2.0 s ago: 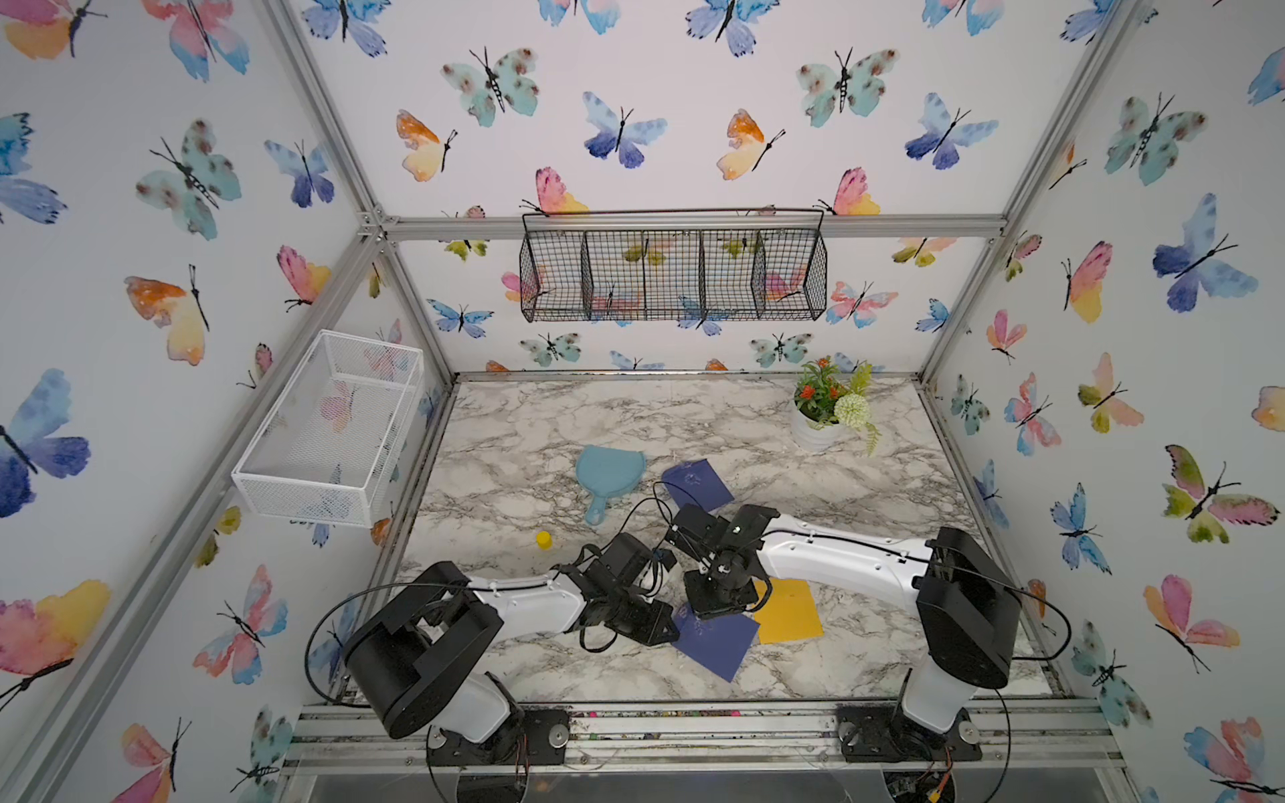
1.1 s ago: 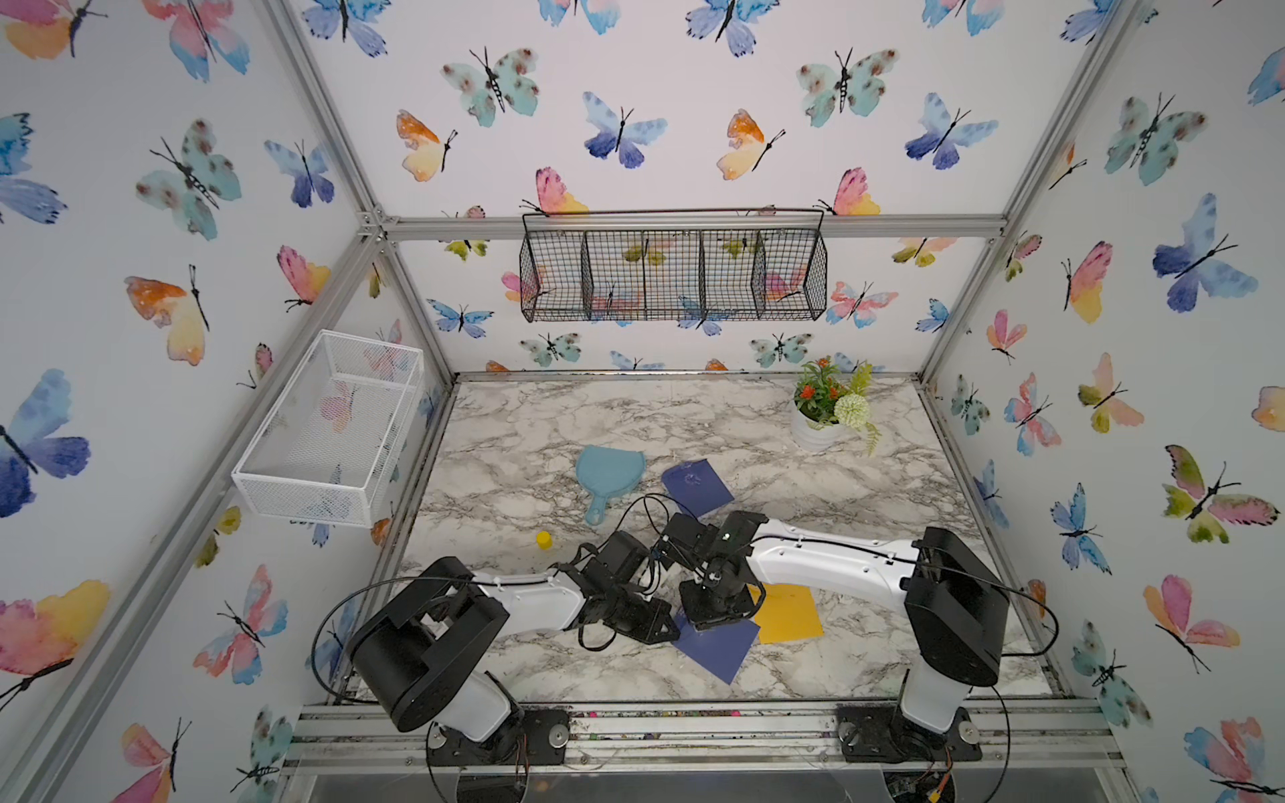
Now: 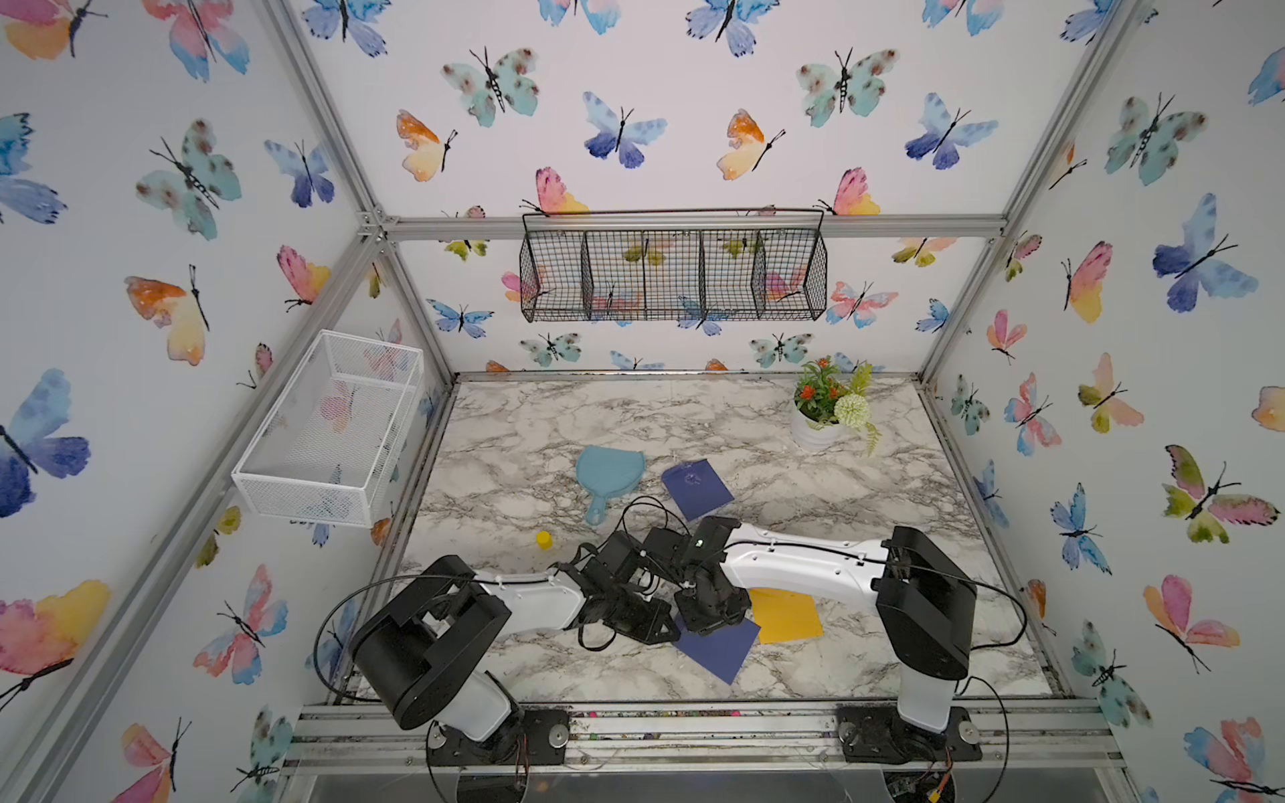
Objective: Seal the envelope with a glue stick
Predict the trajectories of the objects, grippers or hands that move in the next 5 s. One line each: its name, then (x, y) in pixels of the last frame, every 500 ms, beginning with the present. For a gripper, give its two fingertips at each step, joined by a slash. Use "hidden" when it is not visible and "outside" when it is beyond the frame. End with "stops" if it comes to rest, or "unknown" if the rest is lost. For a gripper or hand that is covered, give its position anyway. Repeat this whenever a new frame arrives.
dark blue envelope: (715, 638) (715, 638) (715, 639) (715, 640) (715, 640) (715, 640) (715, 640) (715, 640) (715, 640) (709, 634) (695, 617)
robot's left gripper: (678, 637)/(679, 637) (678, 636)/(679, 637) (678, 637)/(678, 637) (678, 636)/(678, 637) (678, 636)/(678, 637) (678, 636)/(678, 637) (678, 636)/(678, 637) (677, 637)/(678, 637) (677, 637)/(678, 637) (676, 635)/(677, 636) (655, 621)/(655, 621)
robot's right gripper: (709, 625)/(722, 619) (701, 632)/(714, 626) (705, 632)/(717, 625) (708, 625)/(720, 618) (704, 635)/(716, 629) (705, 634)/(717, 628) (709, 625)/(721, 617) (704, 630)/(716, 624) (701, 634)/(713, 627) (704, 623)/(717, 616) (734, 537)/(747, 536)

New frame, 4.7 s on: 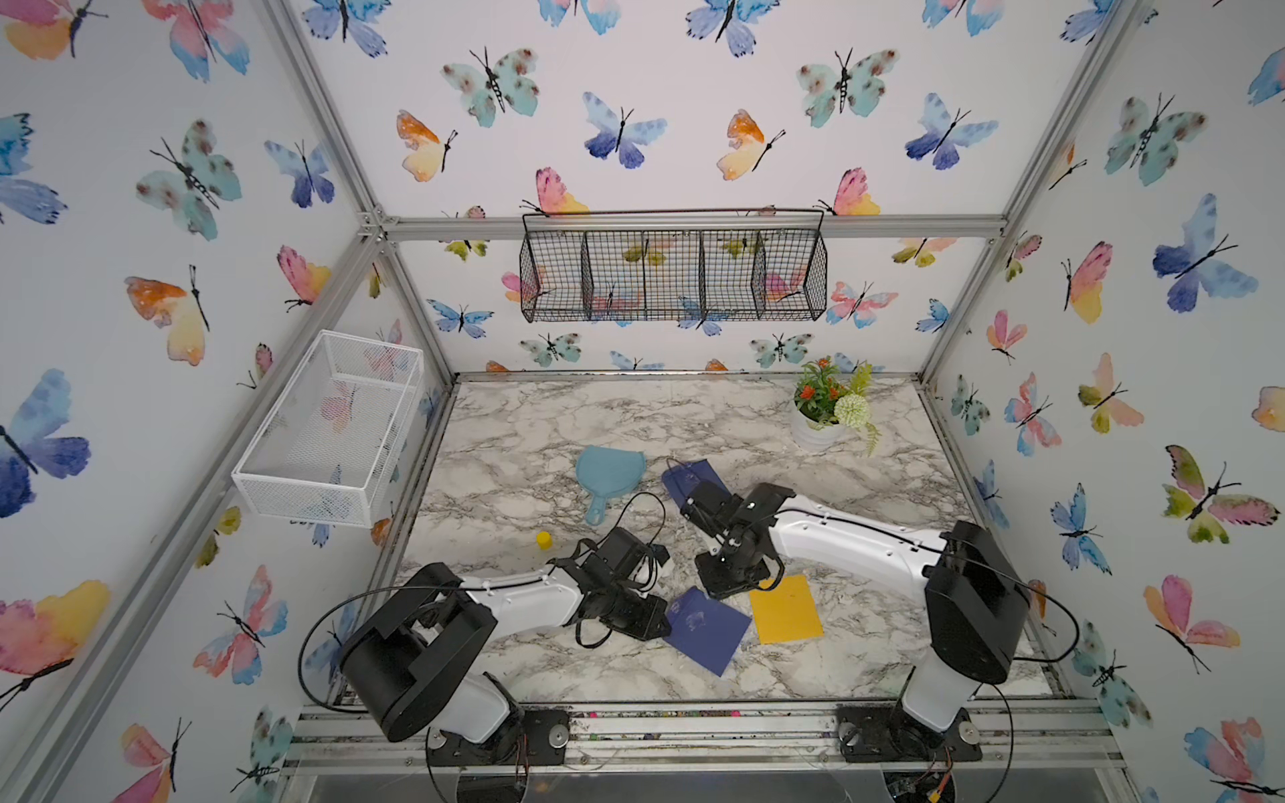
dark blue envelope: (705, 630) (689, 608) stops
robot's left gripper: (669, 632)/(670, 632) (651, 615)/(653, 616) (651, 598)/(668, 604) (658, 593)/(664, 594) (658, 595)/(662, 596) (657, 596)/(661, 597) (661, 596)/(662, 597) (669, 600)/(670, 601) stops
robot's right gripper: (712, 594)/(725, 590) (739, 533)/(752, 532) stops

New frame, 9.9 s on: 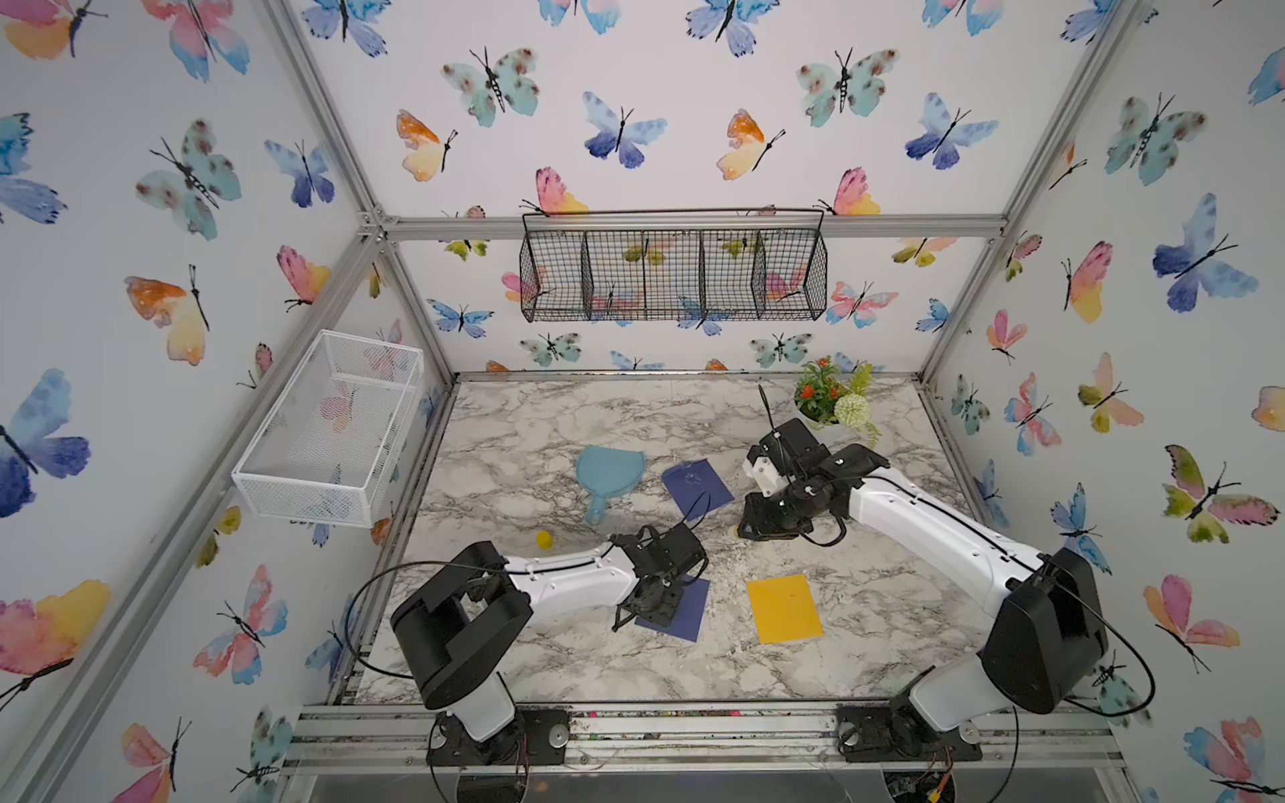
dark blue envelope: (673, 604) (673, 604) (673, 604) (673, 603) (676, 603) (701, 606) (713, 606) stops
robot's left gripper: (651, 605)/(656, 608) (649, 610)/(654, 613) (648, 607)/(655, 613) (634, 581)/(647, 585) (641, 596)/(657, 599) (673, 602)/(688, 605) (673, 591)/(689, 594) (659, 485)/(676, 489) (655, 468)/(671, 477) (659, 459)/(673, 469) (666, 465)/(677, 472)
robot's right gripper: (741, 533)/(753, 532) (741, 534)/(753, 533) (744, 532)/(756, 531) (744, 517)/(757, 516) (742, 514)/(755, 513) (742, 514)/(755, 514) (743, 513)/(756, 513) (753, 507)/(766, 506) (770, 501)/(783, 500) stops

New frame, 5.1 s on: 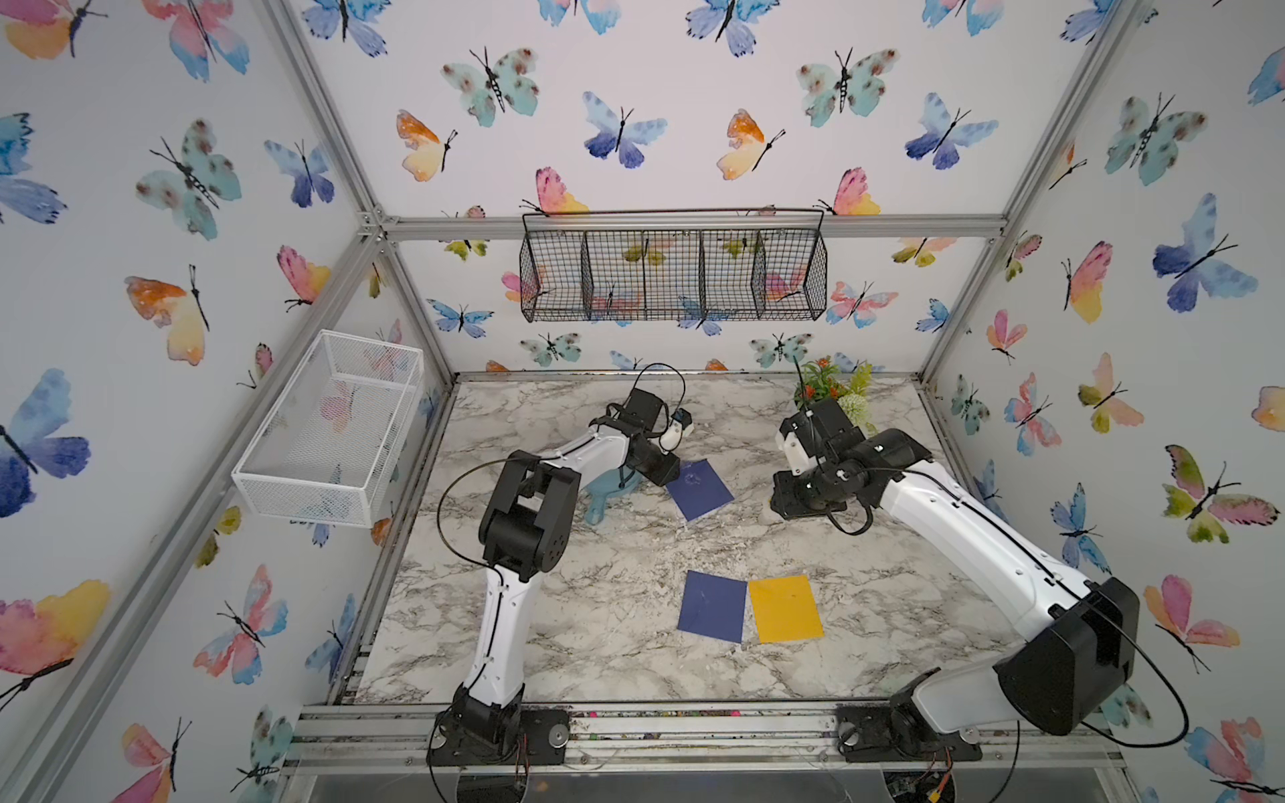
dark blue envelope: (699, 488) (702, 489) (701, 484) (685, 504) (668, 555) (651, 596) stops
yellow glue stick: hidden hidden hidden hidden hidden hidden (667, 570) (651, 585) (644, 591) stops
robot's left gripper: (669, 466)/(679, 474) (675, 473)/(682, 478) (675, 476)/(677, 477) (658, 489)/(659, 489) (632, 555)/(632, 555) (611, 614)/(613, 614) stops
robot's right gripper: (774, 506)/(787, 505) (774, 506)/(787, 505) (773, 506)/(786, 505) (764, 504)/(777, 503) (740, 516)/(752, 515) (689, 542)/(702, 540) (656, 576)/(669, 573) (646, 589)/(659, 585) (634, 594)/(647, 590) stops

